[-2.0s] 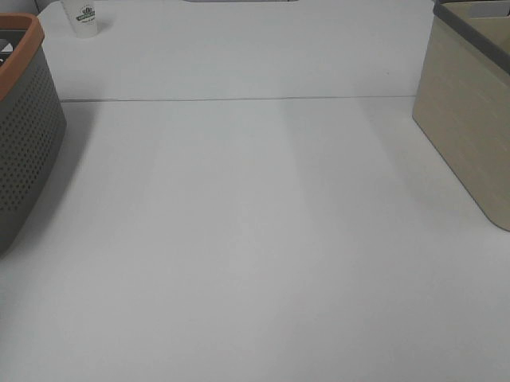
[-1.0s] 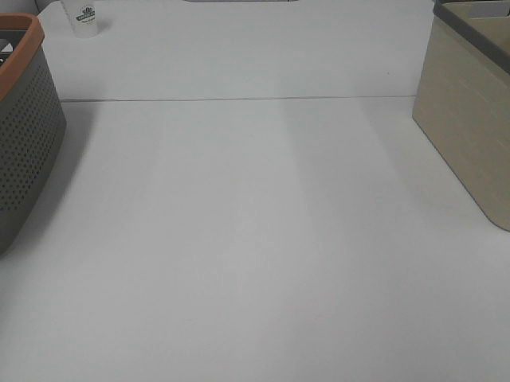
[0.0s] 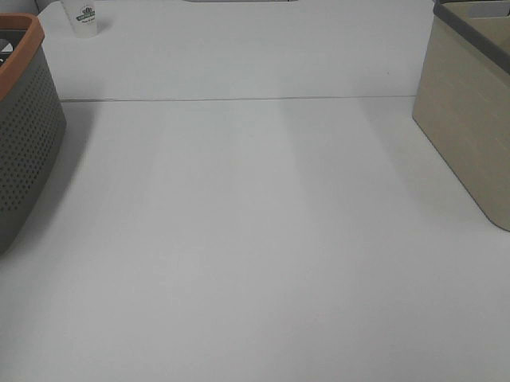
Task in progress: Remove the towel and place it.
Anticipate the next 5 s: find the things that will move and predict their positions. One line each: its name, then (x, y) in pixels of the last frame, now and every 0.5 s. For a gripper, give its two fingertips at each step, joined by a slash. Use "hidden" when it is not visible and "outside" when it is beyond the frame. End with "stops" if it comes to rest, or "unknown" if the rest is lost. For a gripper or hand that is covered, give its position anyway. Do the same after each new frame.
dark grey towel: hidden hidden hidden (9, 28) (71, 21) (138, 42) (159, 80) (211, 103) (224, 112) (221, 108) (228, 111)

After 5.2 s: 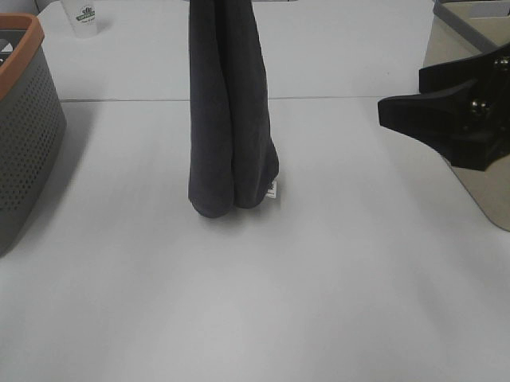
dark grey towel: (230, 112) (228, 115) (227, 117) (225, 119) (228, 121) (226, 122) (224, 122) (223, 124) (223, 125) (222, 127) (244, 108)
right gripper: (379, 112)/(420, 80) (345, 129)/(374, 98) (310, 147)/(328, 116) (298, 159)/(310, 127) (281, 175)/(290, 140) (268, 173)/(280, 141) (262, 170)/(276, 138) (263, 174)/(274, 149) (266, 180)/(273, 164) (269, 185)/(273, 178) (323, 132)/(326, 125)

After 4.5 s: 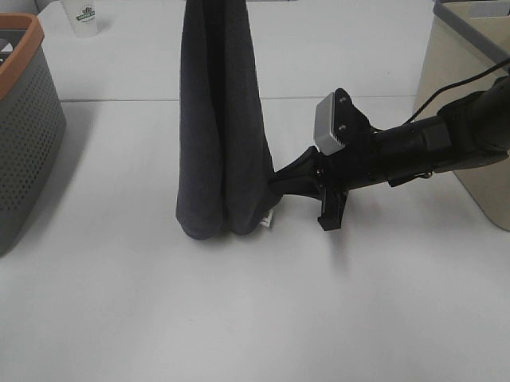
dark grey towel: (222, 127) (246, 107) (269, 87) (294, 77) (283, 82) (264, 61) (262, 83) (271, 145) (266, 170) (268, 183) (269, 187)
left gripper: outside outside outside outside outside outside outside (182, 145)/(180, 136) (172, 195)/(170, 187) (174, 182)/(166, 168) (140, 96)/(132, 81)
right gripper: (269, 185)/(273, 178) (327, 129)/(330, 121) (385, 72)/(387, 64) outside outside outside outside (379, 152)/(381, 146) (372, 219)/(373, 213) (368, 228)/(379, 216) (367, 128)/(368, 106)

